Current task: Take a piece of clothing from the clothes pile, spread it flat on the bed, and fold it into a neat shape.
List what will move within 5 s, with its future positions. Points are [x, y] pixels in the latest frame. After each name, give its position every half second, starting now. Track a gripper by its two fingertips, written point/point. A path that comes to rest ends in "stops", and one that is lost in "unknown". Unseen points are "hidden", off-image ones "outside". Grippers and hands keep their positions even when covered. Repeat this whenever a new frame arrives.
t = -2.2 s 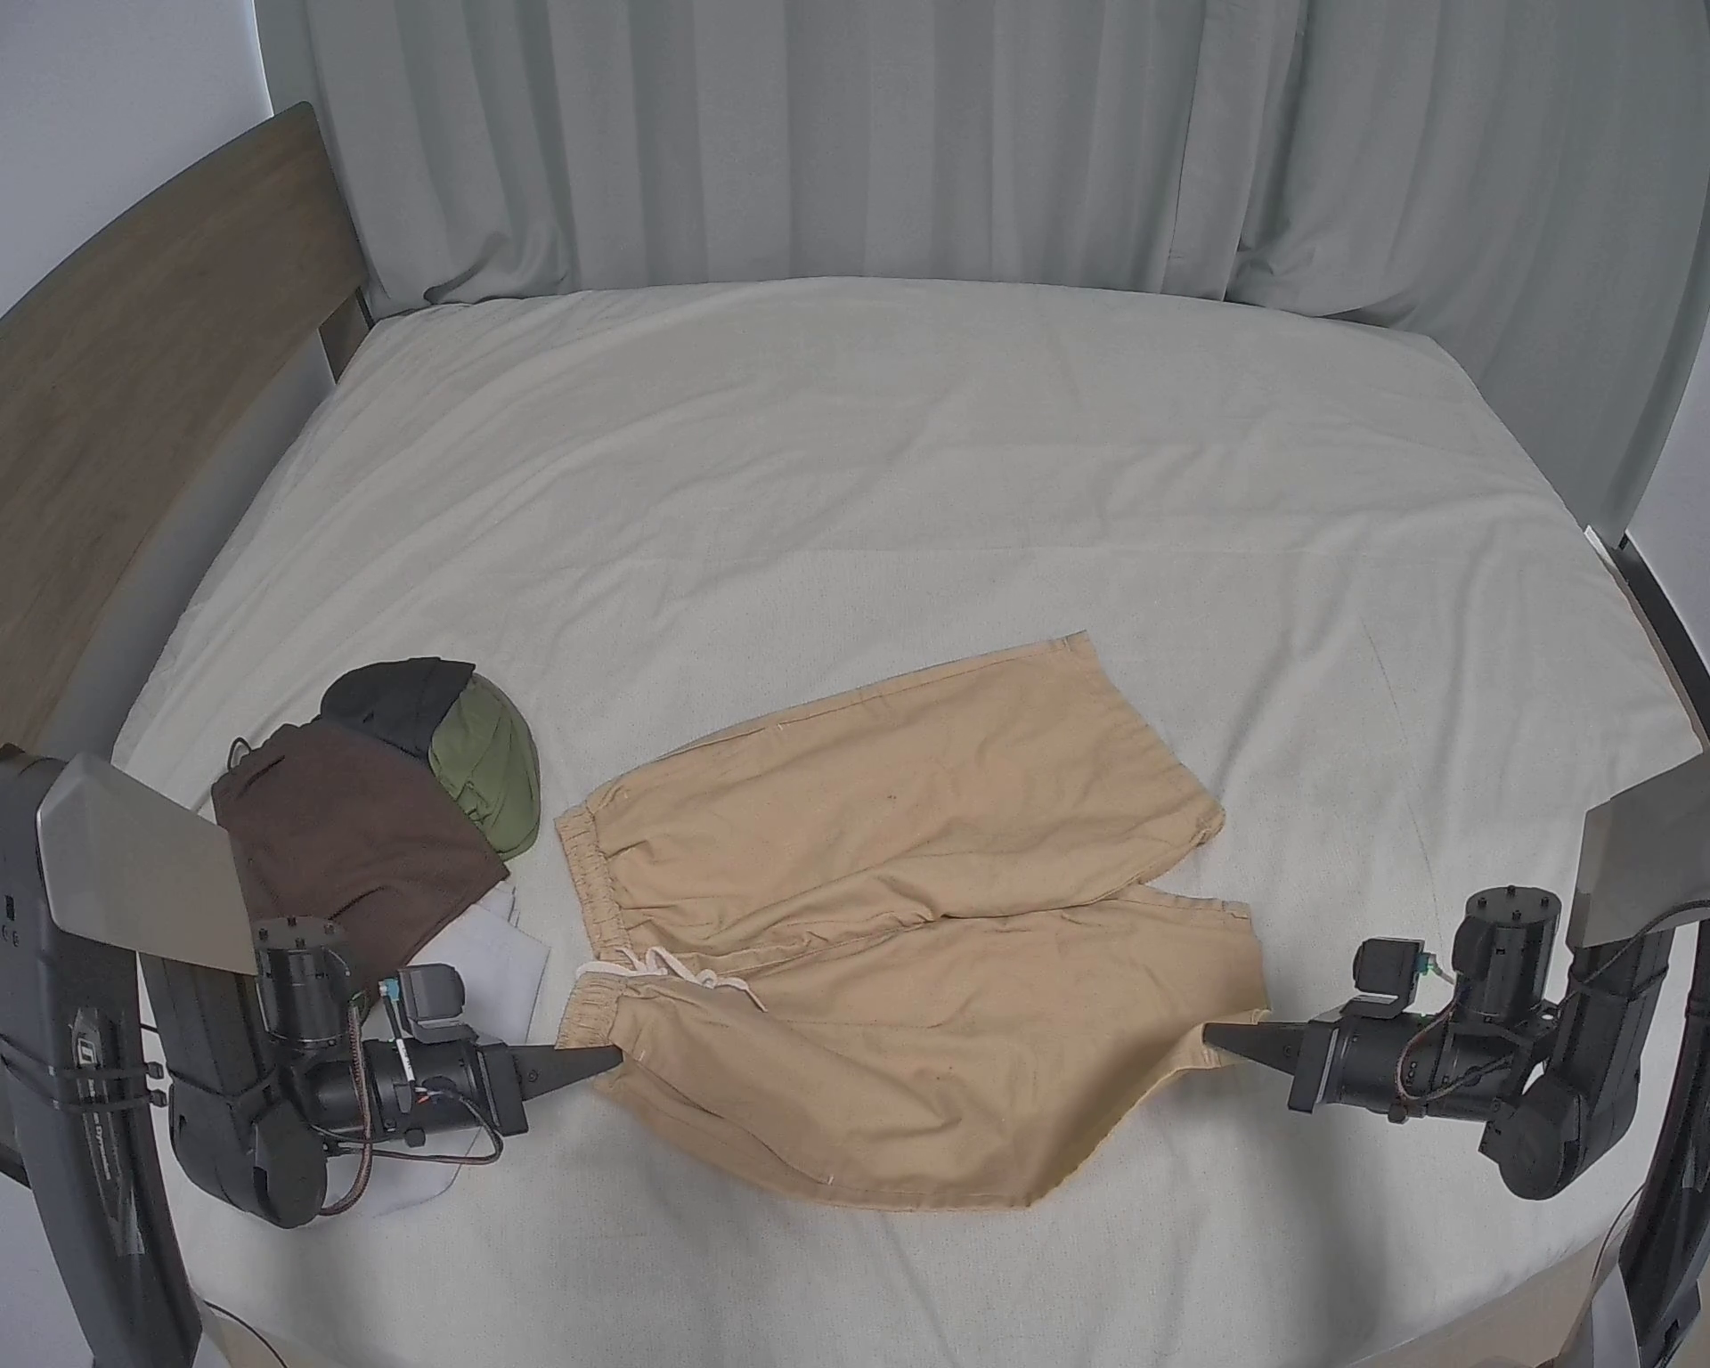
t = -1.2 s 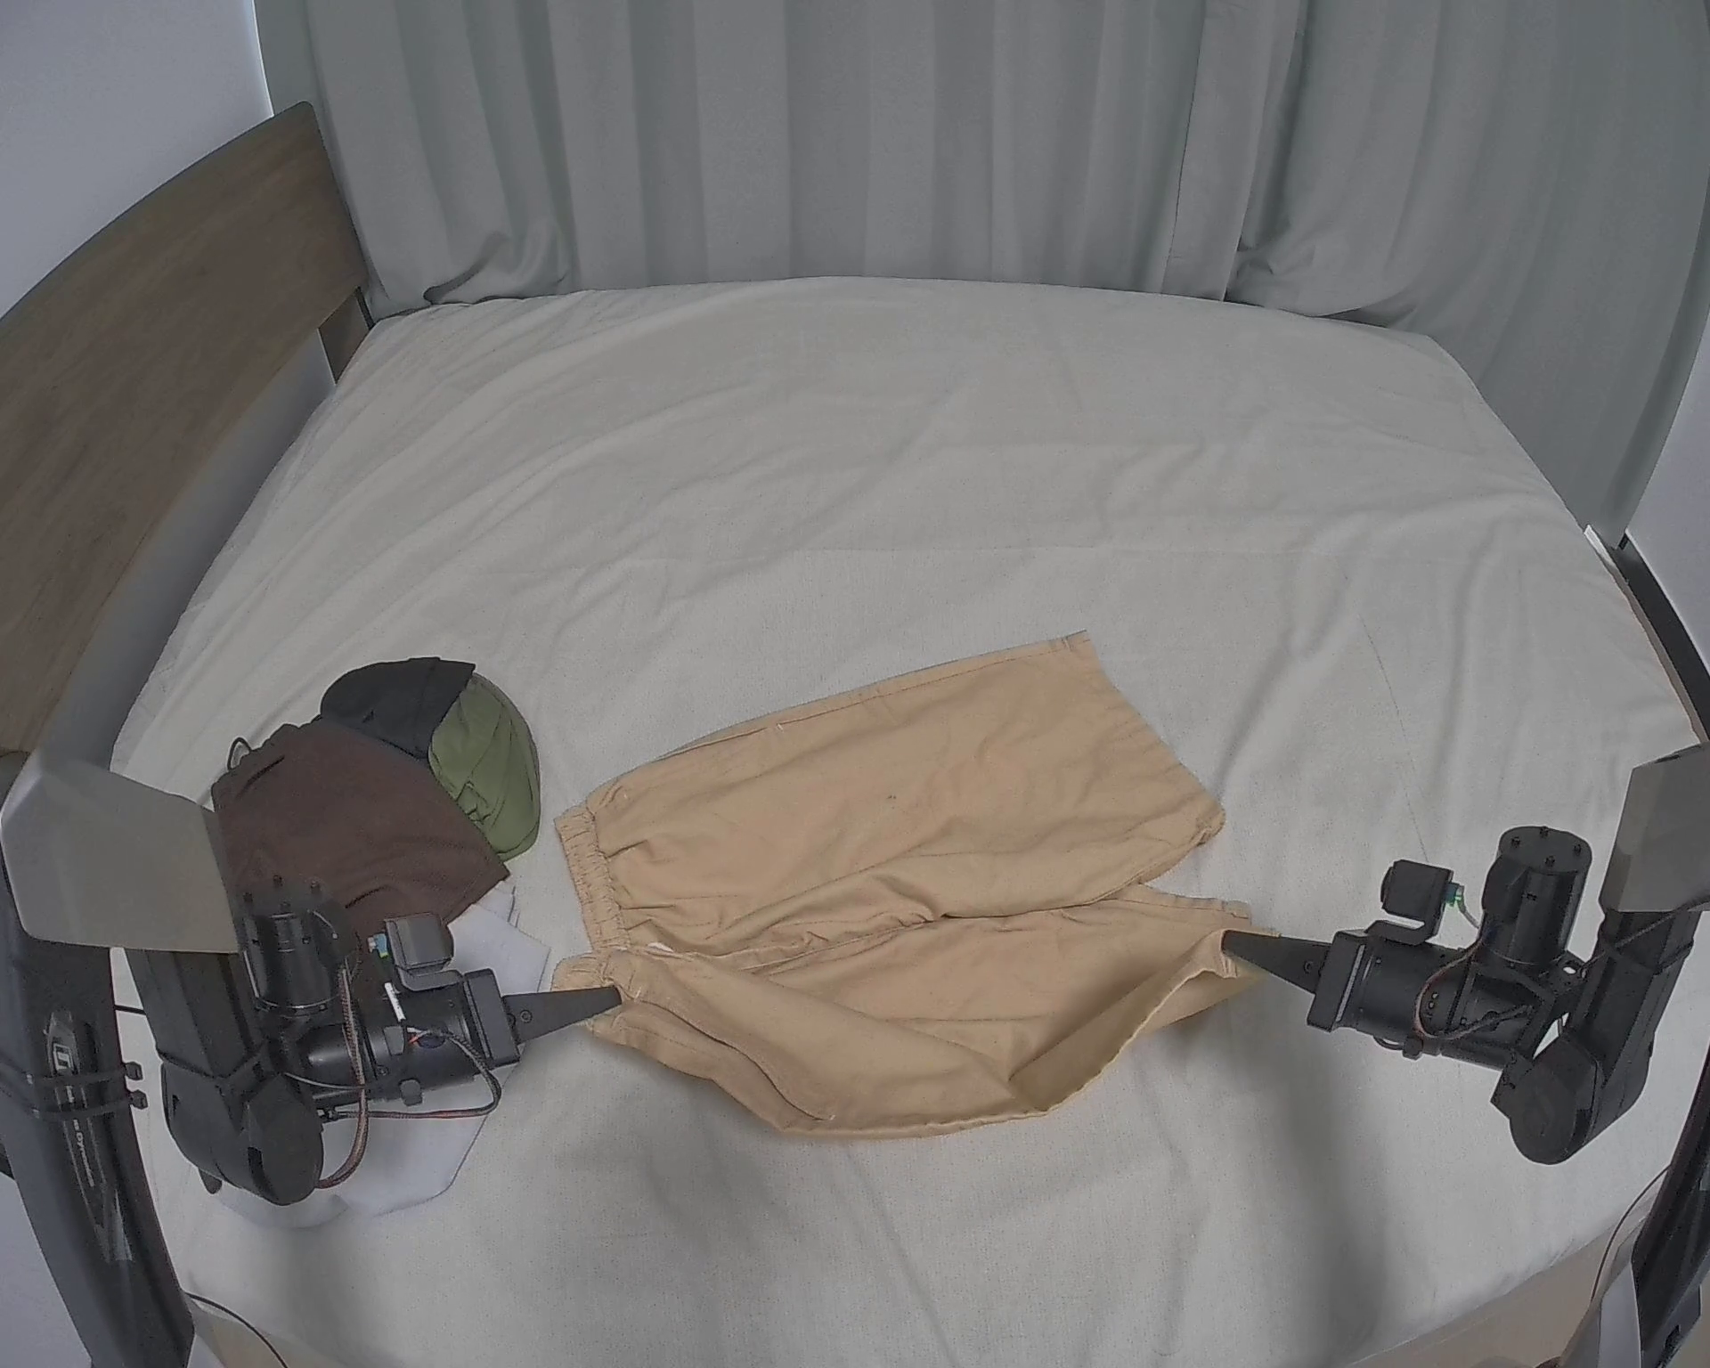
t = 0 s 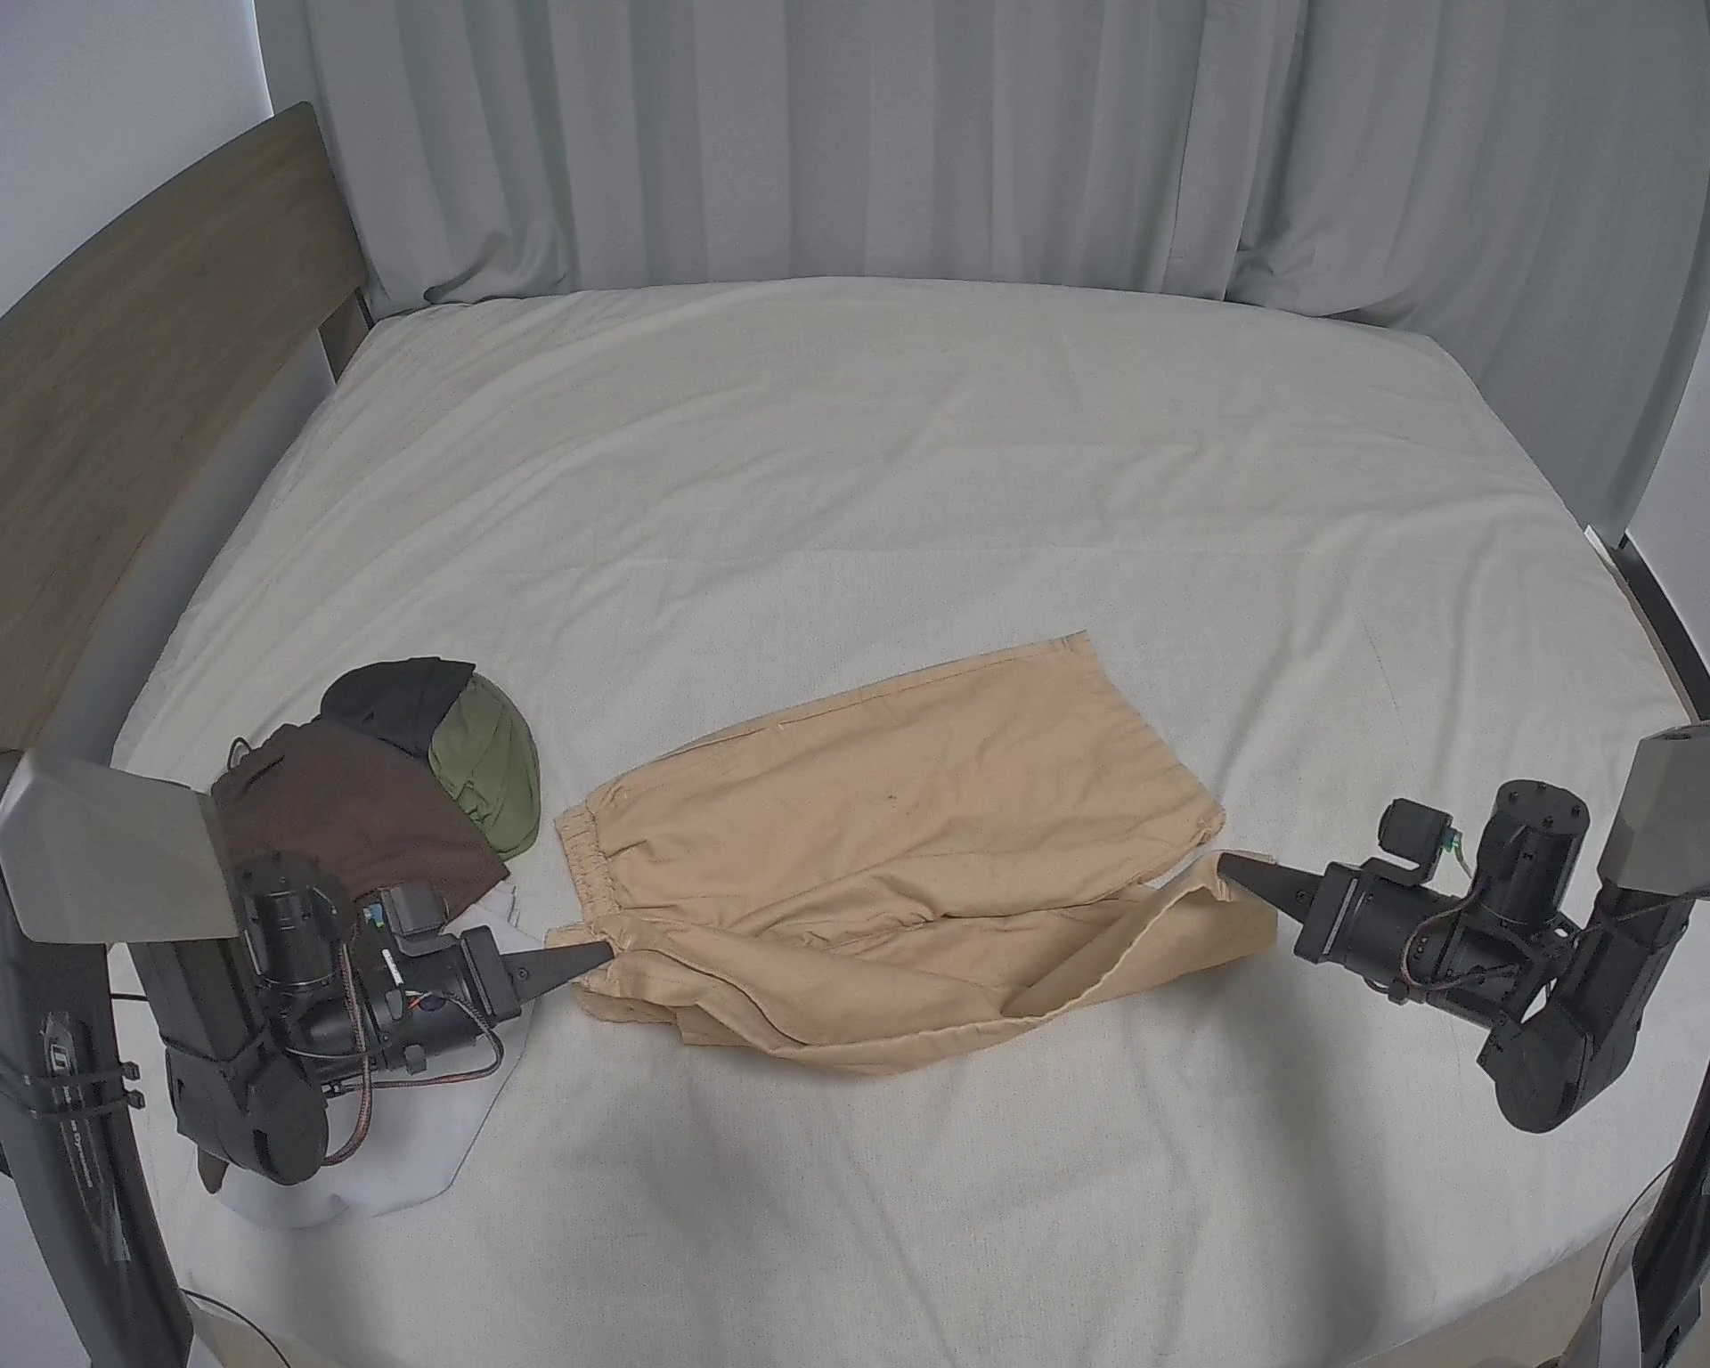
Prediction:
tan shorts: [914, 863] [912, 855] [911, 845] [913, 834] [914, 822] [912, 814] [909, 814] [905, 818] [901, 818] stops
robot's left gripper: [605, 957]/[609, 955] [601, 948]/[604, 945] [593, 926]/[596, 923] [579, 894]/[583, 890] [572, 863]/[576, 859] [580, 844]/[584, 840] [586, 845]/[590, 840] [593, 846]/[597, 841] [584, 852]/[605, 830] [546, 834]/[589, 769] [529, 784]/[570, 715]
robot's right gripper: [1225, 857]/[1228, 857] [1209, 826]/[1212, 827] [1214, 744]/[1217, 744] [1203, 684]/[1206, 685] [1177, 645]/[1180, 646] [1150, 612]/[1153, 613] [1126, 611]/[1129, 612] [1110, 623]/[1114, 623] [1101, 623]/[1113, 627] [1072, 672]/[1138, 681] [1049, 742]/[1118, 747]

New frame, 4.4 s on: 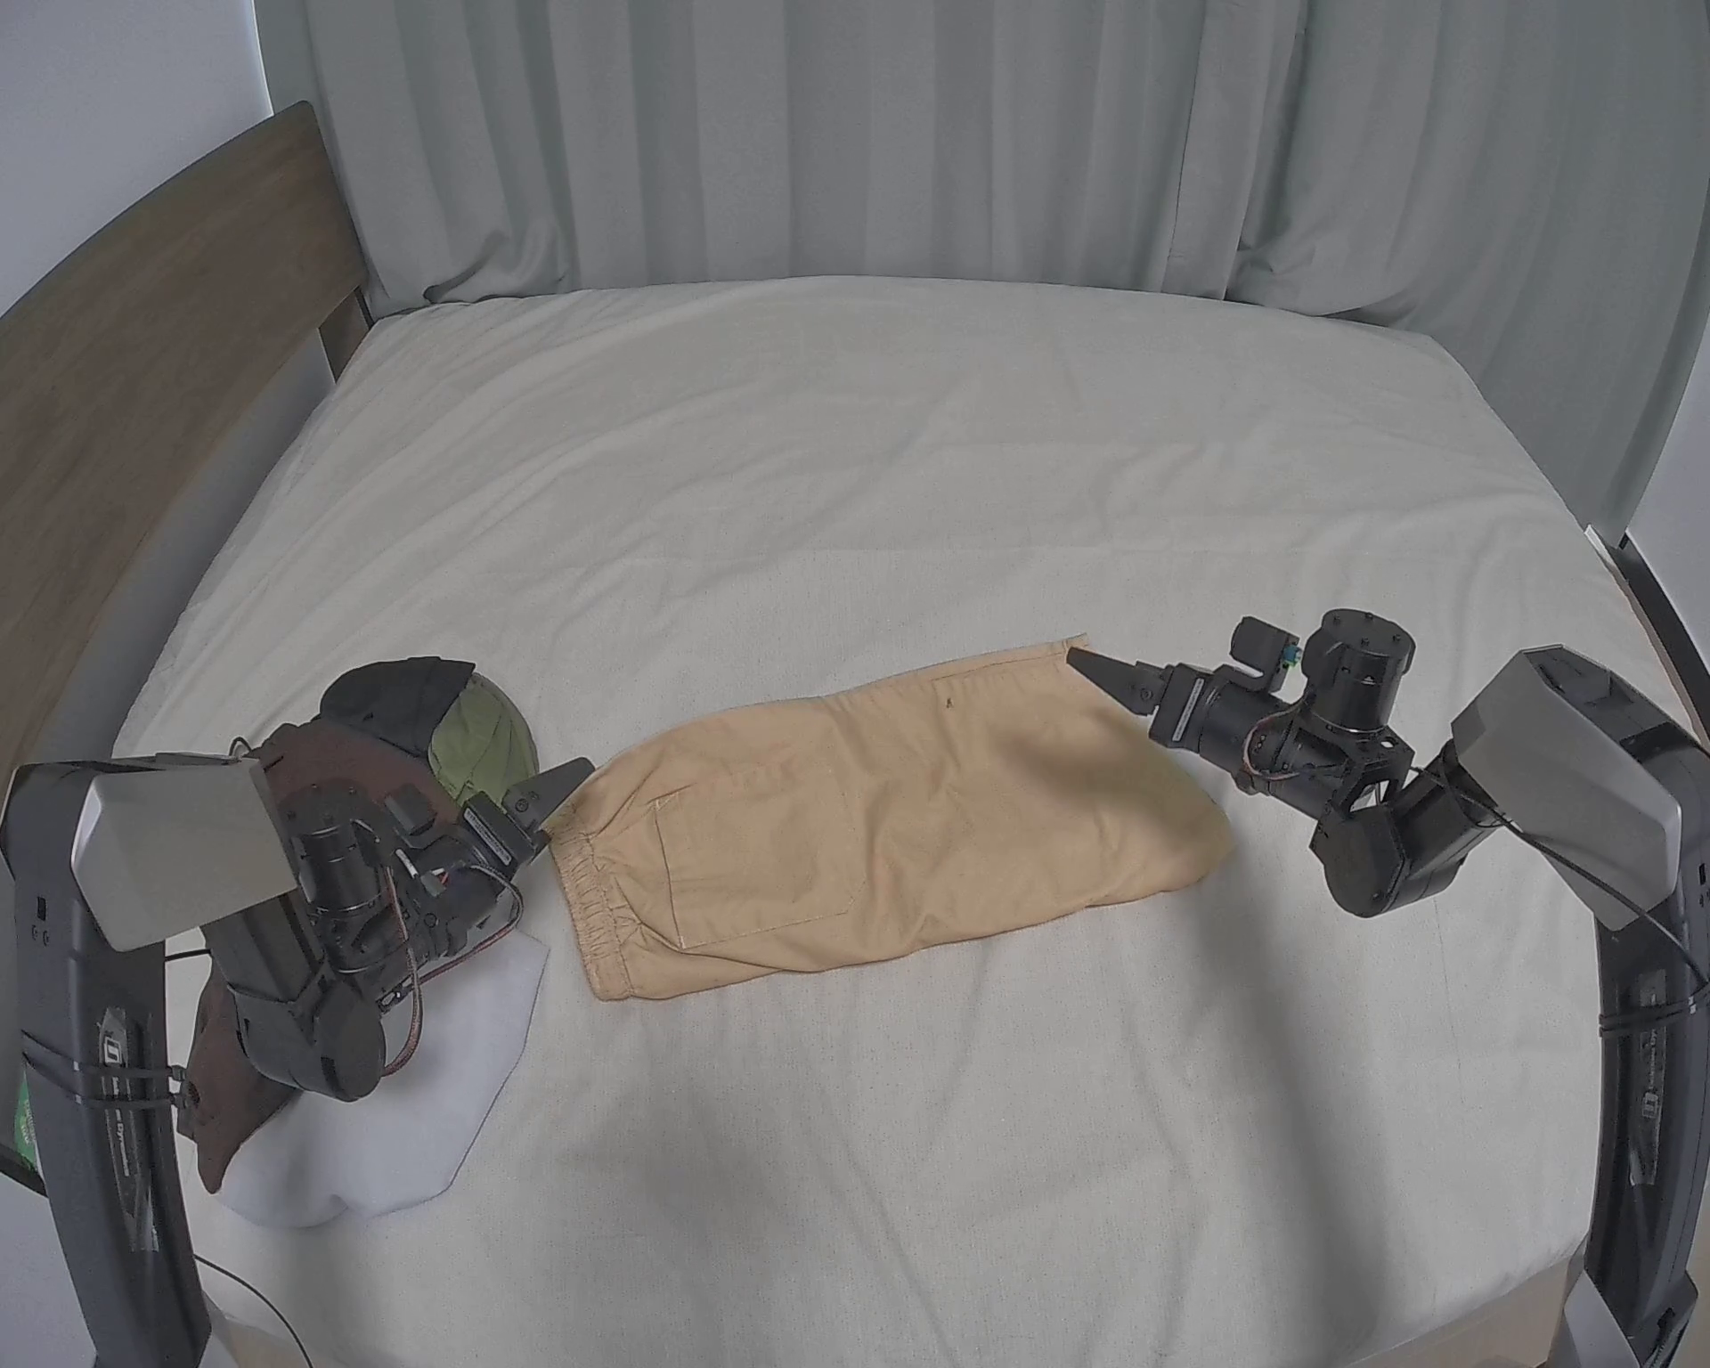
tan shorts: [892, 818] [890, 818] [887, 818] [887, 818] [887, 818] [887, 818] [887, 818] [887, 818] [890, 820] [898, 834] [923, 869]
robot's left gripper: [548, 837]/[591, 772] [535, 800]/[576, 732] [520, 736]/[559, 664] [511, 679]/[559, 618] [510, 668]/[589, 651] [526, 724]/[625, 769] [546, 777]/[644, 829] [558, 805]/[654, 856] [570, 816]/[662, 868] stops
robot's right gripper: [1075, 650]/[1139, 663] [1053, 728]/[1121, 734] [1044, 788]/[1116, 791] [1048, 862]/[1121, 861] [1051, 924]/[1124, 919] [1044, 910]/[1118, 910] [989, 863]/[1062, 880] [968, 849]/[1039, 872] [1006, 866]/[1011, 868] [1024, 889]/[1028, 891] [1048, 919]/[1053, 920]

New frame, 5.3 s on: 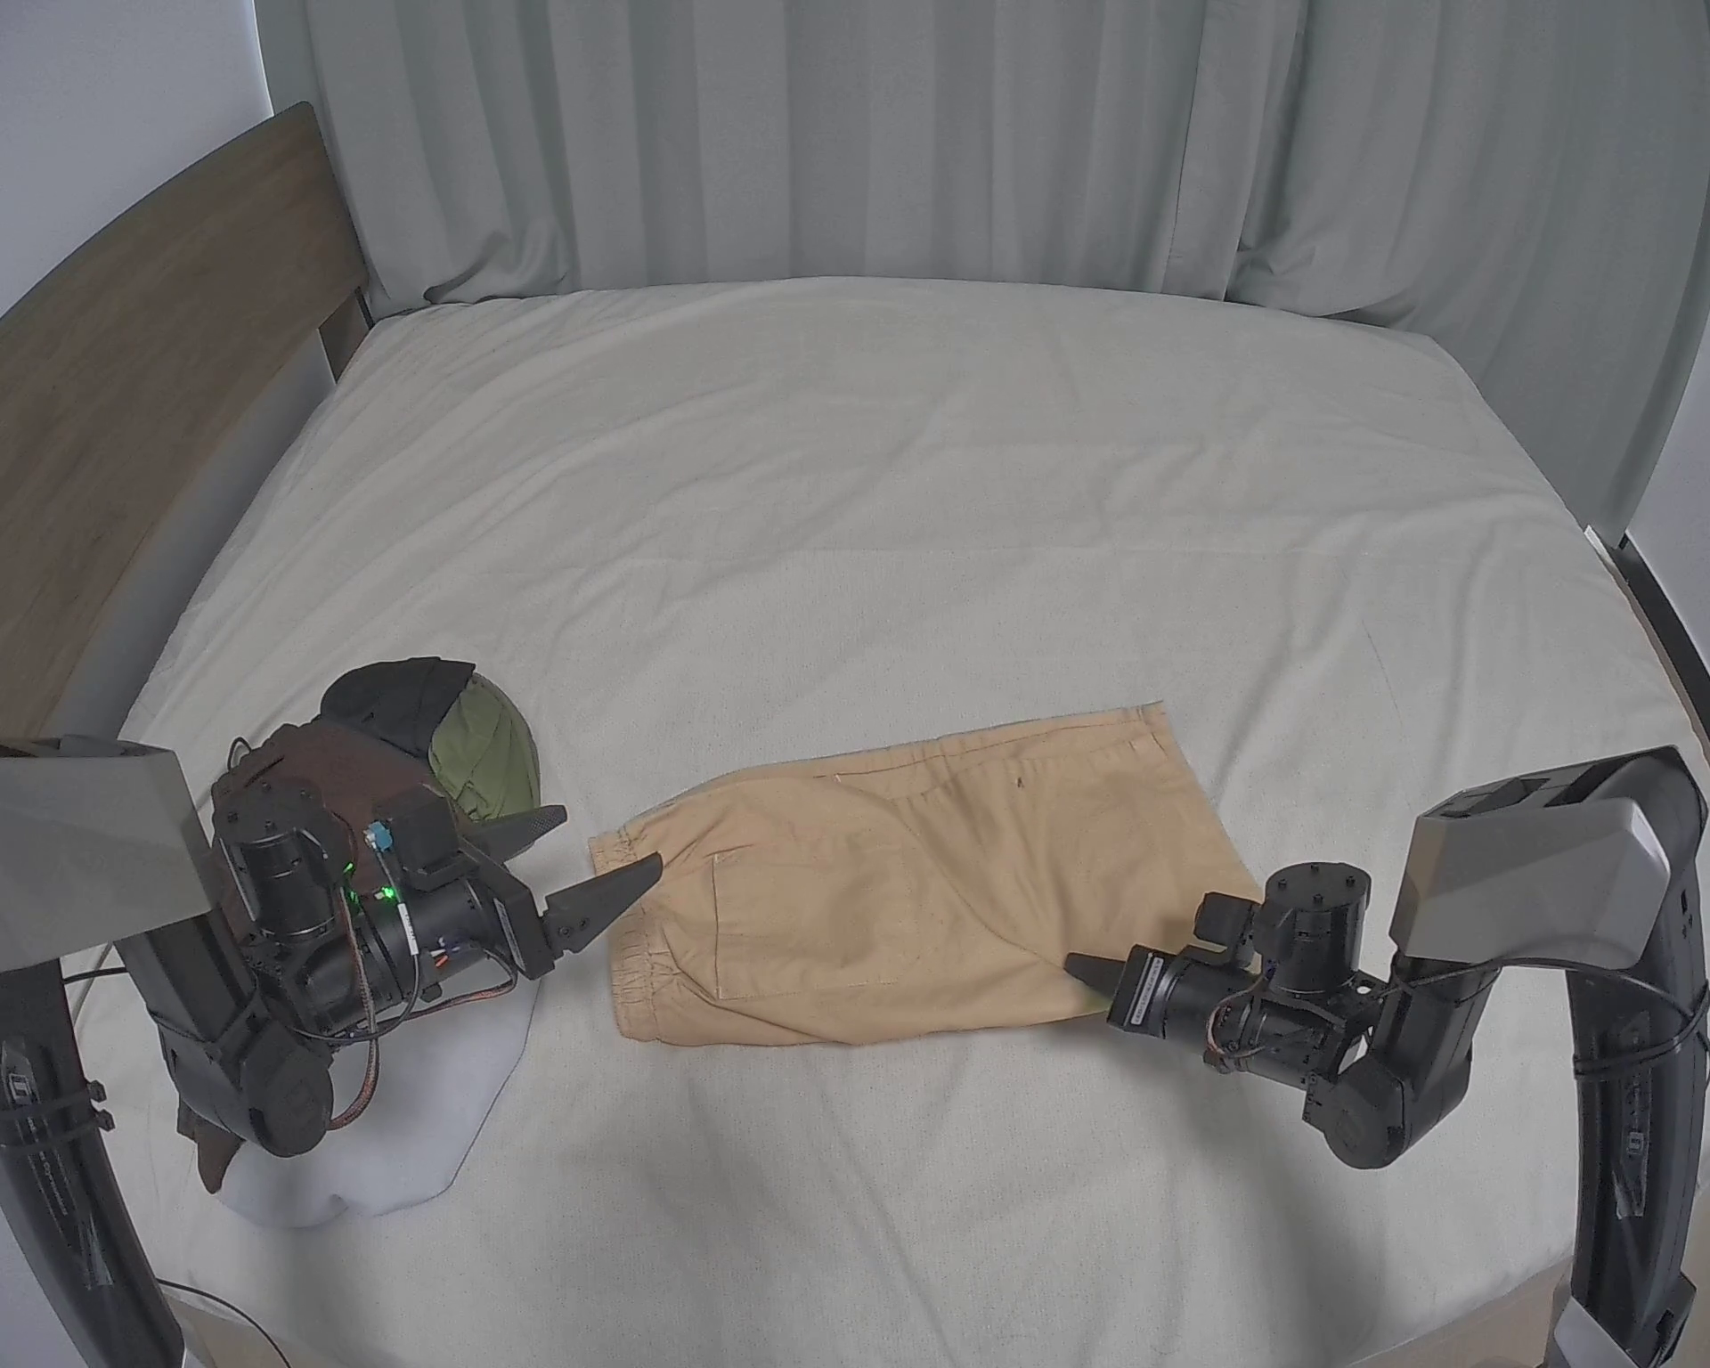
tan shorts: [938, 890] [970, 935] [986, 962] stops
robot's left gripper: [566, 817]/[657, 866] [566, 821]/[656, 870] [567, 825]/[657, 873] [567, 825]/[658, 873] [567, 825]/[658, 873] [568, 829]/[658, 877] [573, 846]/[663, 894] [581, 861]/[670, 910] stops
robot's right gripper: [1071, 955]/[1076, 956] [1108, 1008]/[1114, 1008] [1109, 1057]/[1115, 1057] [1073, 1123]/[1160, 1119] [1057, 1161]/[1141, 1135] [1058, 974]/[1135, 962] [1145, 816]/[1214, 826] [1172, 779]/[1237, 795] [1173, 802]/[1237, 821] [1164, 820]/[1227, 835] [1161, 824]/[1222, 837]

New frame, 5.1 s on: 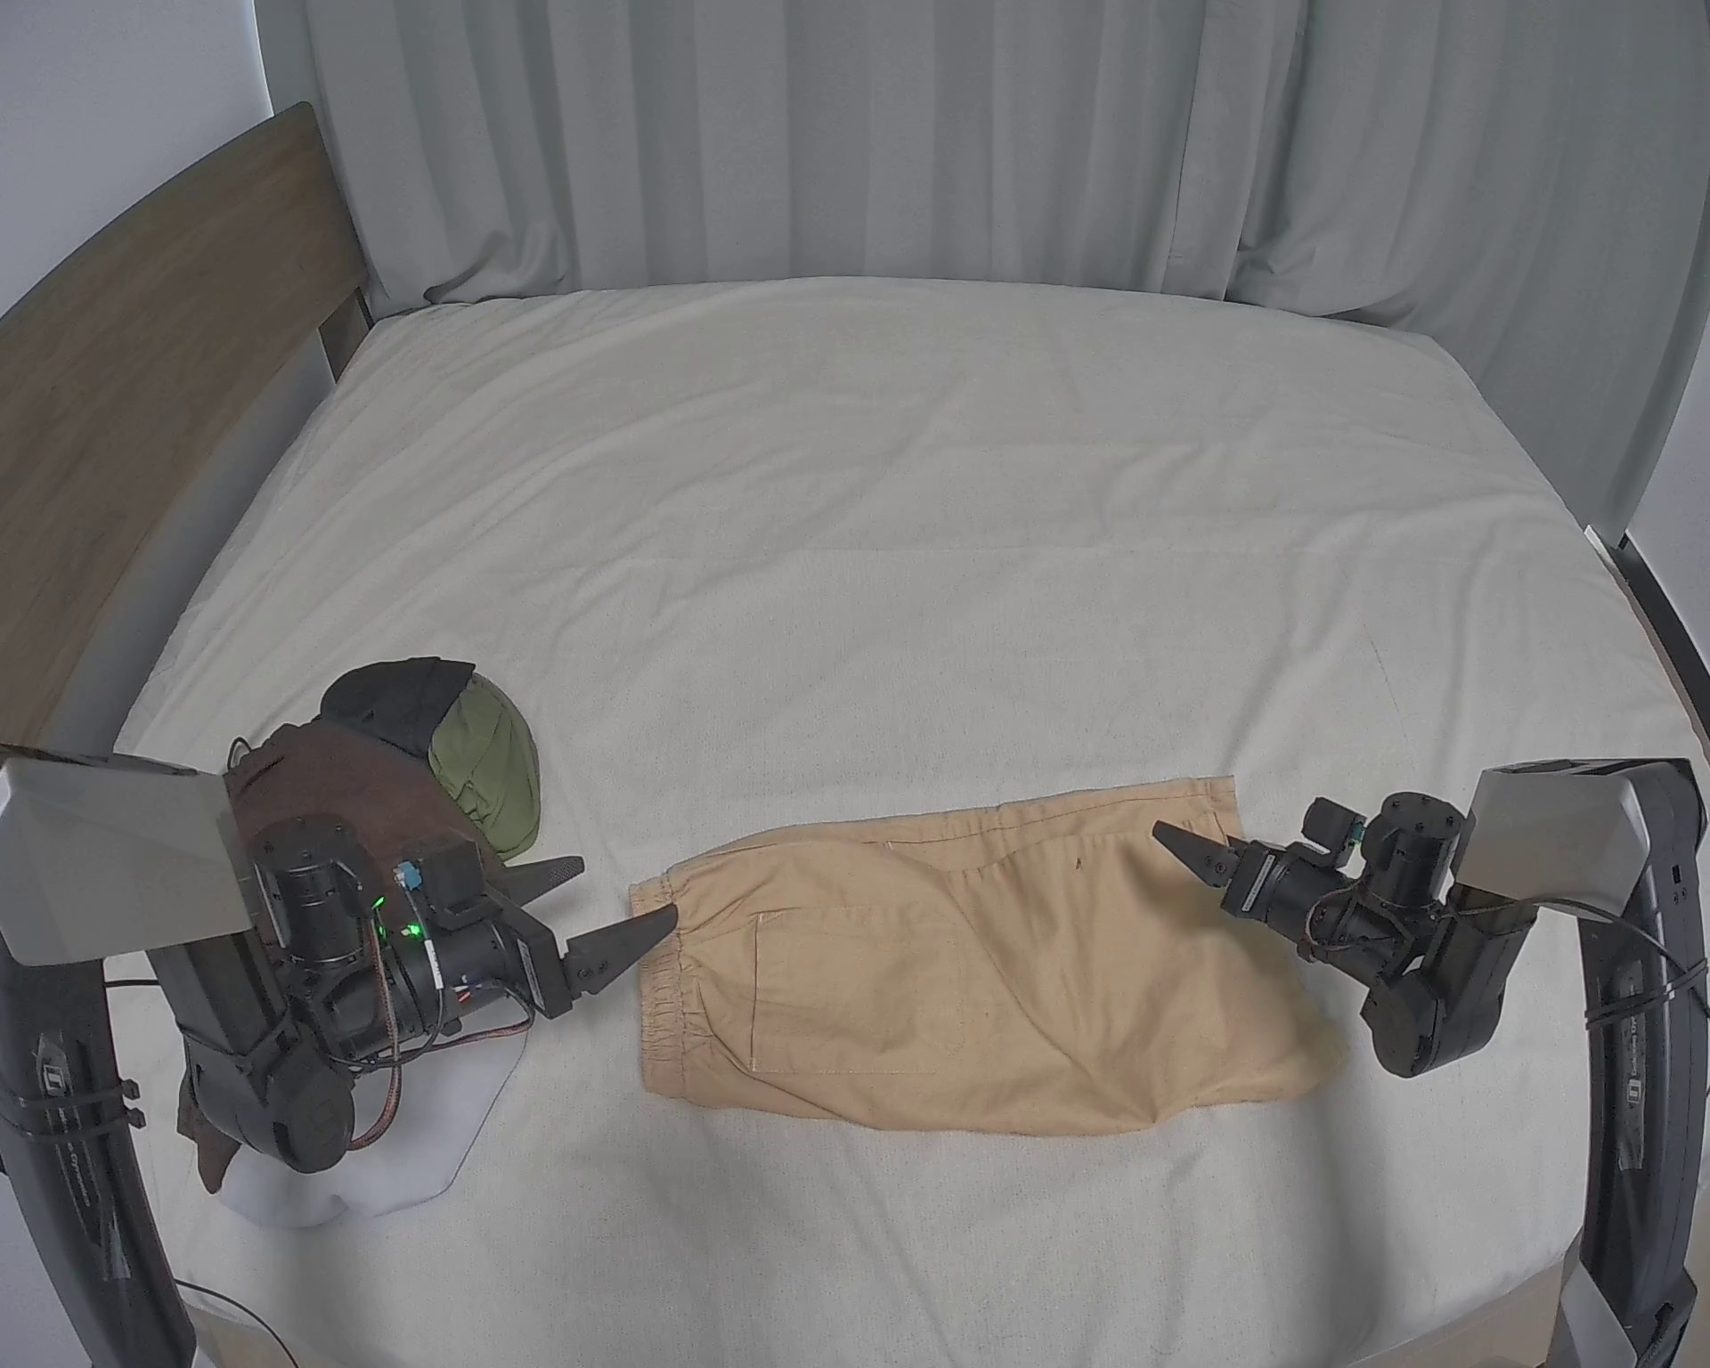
robot's left gripper: [584, 867]/[673, 916] [585, 868]/[675, 917] [586, 869]/[675, 918] [585, 868]/[674, 917] [586, 870]/[675, 919] [585, 871]/[674, 919] [582, 873]/[670, 920] [581, 886]/[669, 932] [584, 936]/[669, 977] [615, 982]/[696, 1002] [641, 994]/[722, 988]
robot's right gripper: [1160, 823]/[1221, 836] [1165, 825]/[1218, 836] [1205, 827]/[1207, 828] [1222, 808]/[1225, 808] [1243, 785]/[1246, 786] [1254, 764]/[1257, 765] [1245, 762]/[1254, 765] [1193, 771]/[1255, 783] [1111, 834]/[1182, 828] [1101, 848]/[1173, 839] [1100, 852]/[1171, 843]

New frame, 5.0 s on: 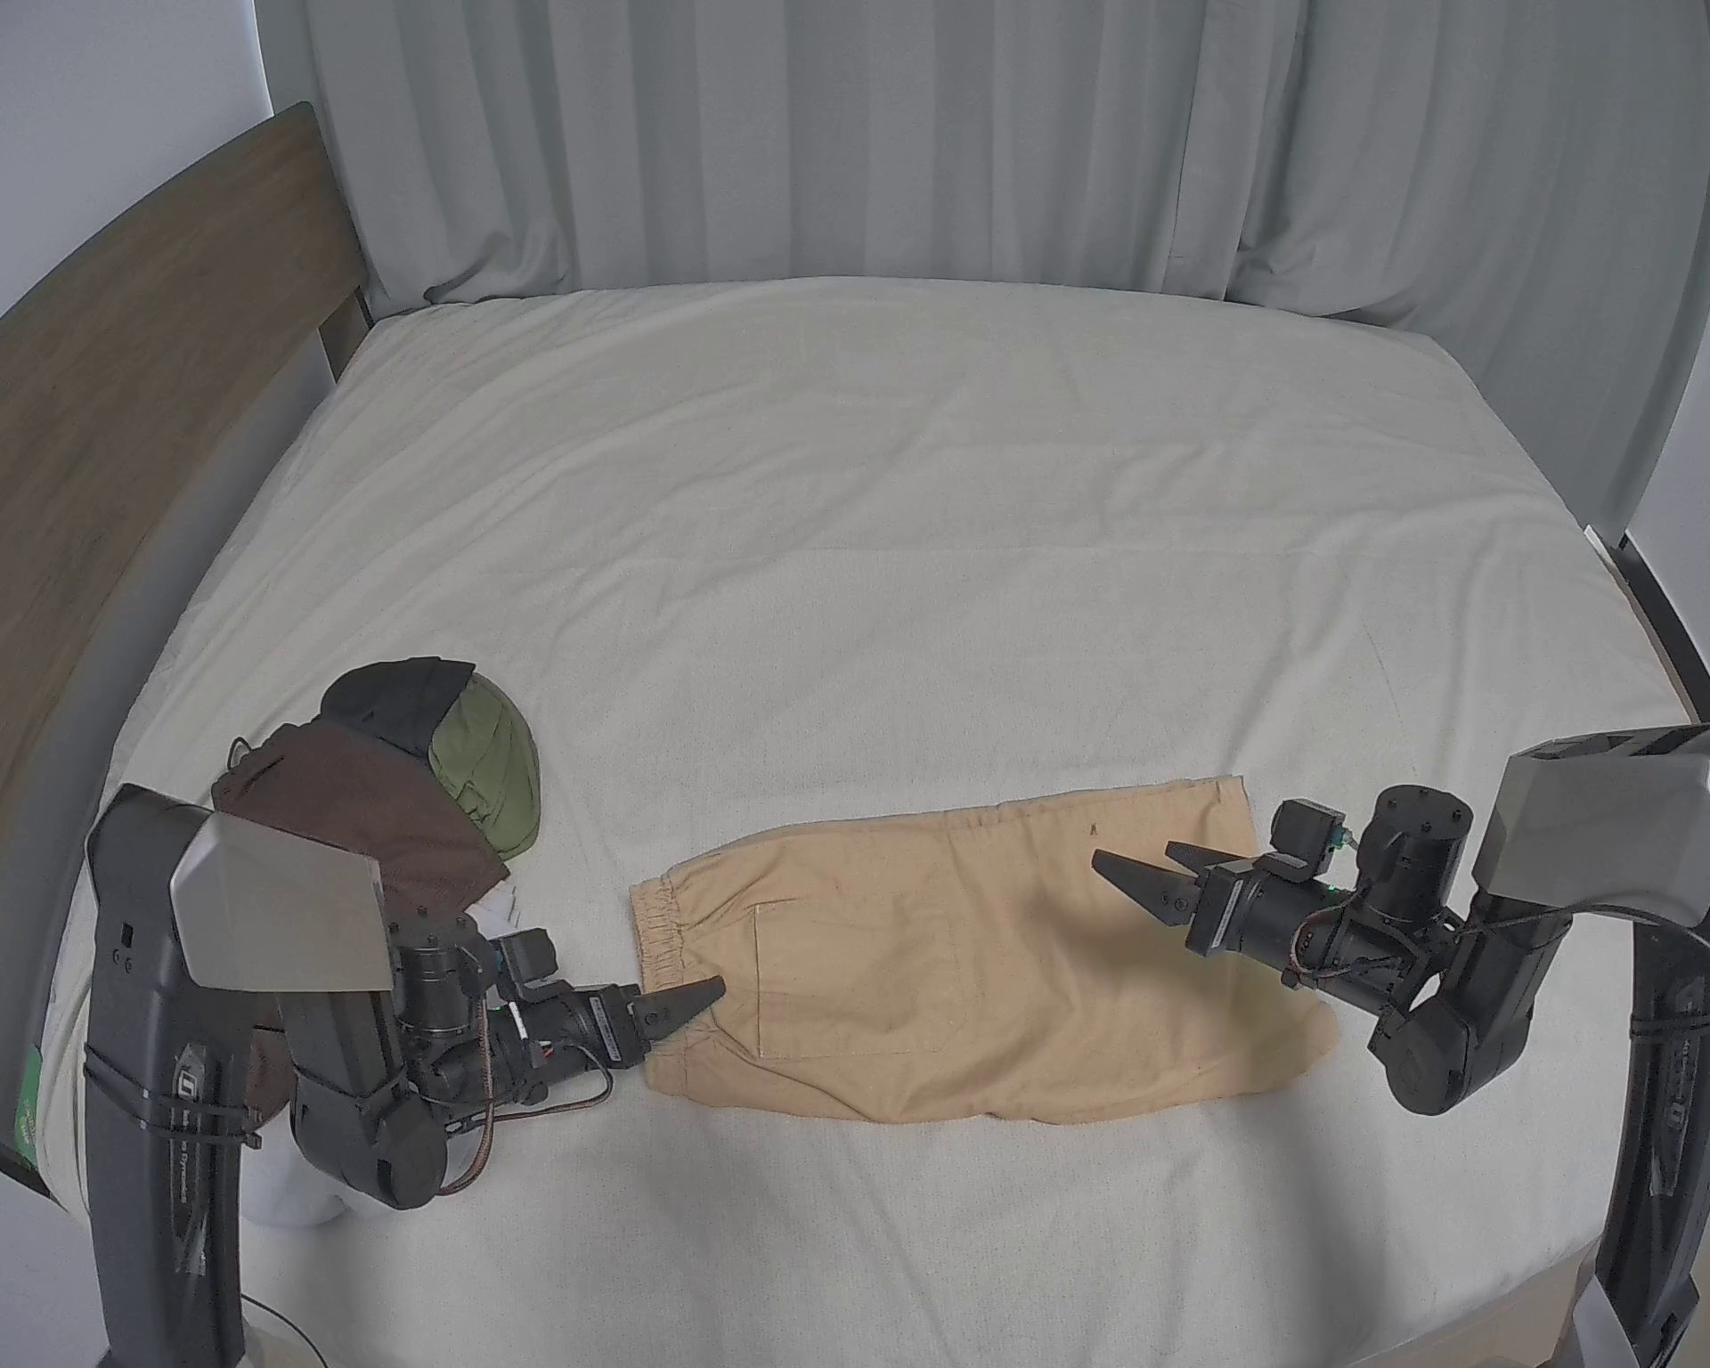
tan shorts: [994, 957] [994, 957] [994, 957] [992, 957] [988, 957] [978, 957] [951, 958] [924, 959] [891, 961] stops
robot's left gripper: [641, 994]/[722, 988] [682, 983]/[760, 956] [682, 989]/[758, 964] [708, 981]/[718, 978] [707, 973]/[716, 970] [695, 956]/[704, 952] [672, 939]/[681, 936] [636, 940]/[643, 936] [595, 930]/[602, 926] [597, 923]/[604, 919] [631, 907]/[638, 903]
robot's right gripper: [1100, 852]/[1171, 843] [1100, 851]/[1171, 842] [1099, 857]/[1170, 848] [1099, 860]/[1170, 851] [1095, 873]/[1168, 862] [1082, 903]/[1155, 890] stops

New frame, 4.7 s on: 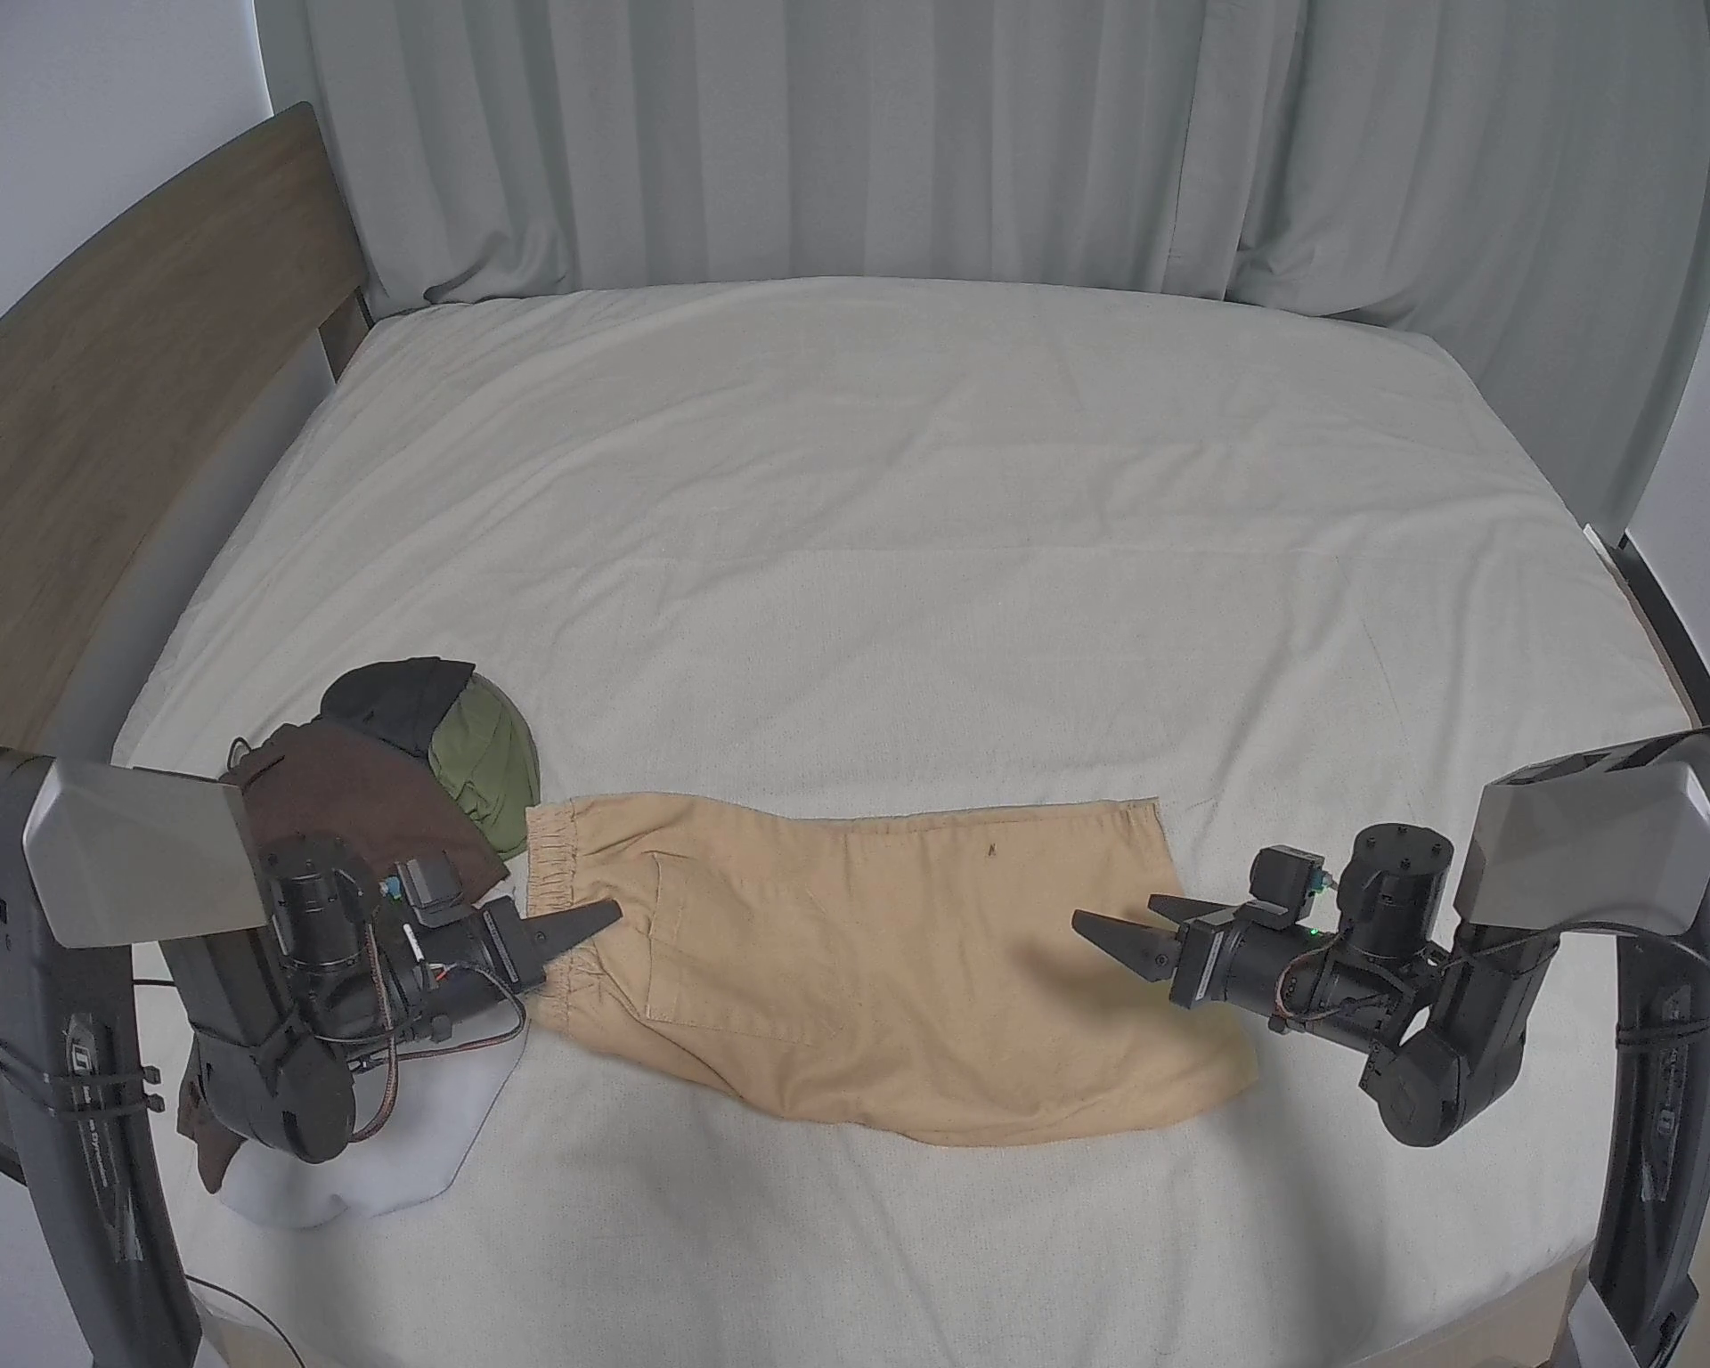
tan shorts: [887, 959] [902, 957] [917, 956] [932, 954] [963, 957] [993, 961] [1023, 965] [1033, 968] [1042, 972] stops
robot's left gripper: [611, 916]/[618, 912] [651, 904]/[659, 901] [685, 897]/[693, 894] [729, 876]/[736, 870] [767, 846]/[773, 841] [866, 876]/[874, 872] [936, 908]/[944, 905] [1005, 894]/[1014, 890] [1028, 928]/[1037, 926] [1019, 944]/[1057, 934] [993, 939]/[1071, 922]
robot's right gripper: [1079, 912]/[1153, 896] [1082, 905]/[1156, 889] [1080, 906]/[1154, 889] [1081, 895]/[1156, 877] [1090, 867]/[1164, 849] [1098, 841]/[1172, 826] [1119, 797]/[1192, 790] [1145, 759]/[1216, 759] [1151, 745]/[1221, 747] [1150, 741]/[1220, 743] [1140, 759]/[1210, 759]

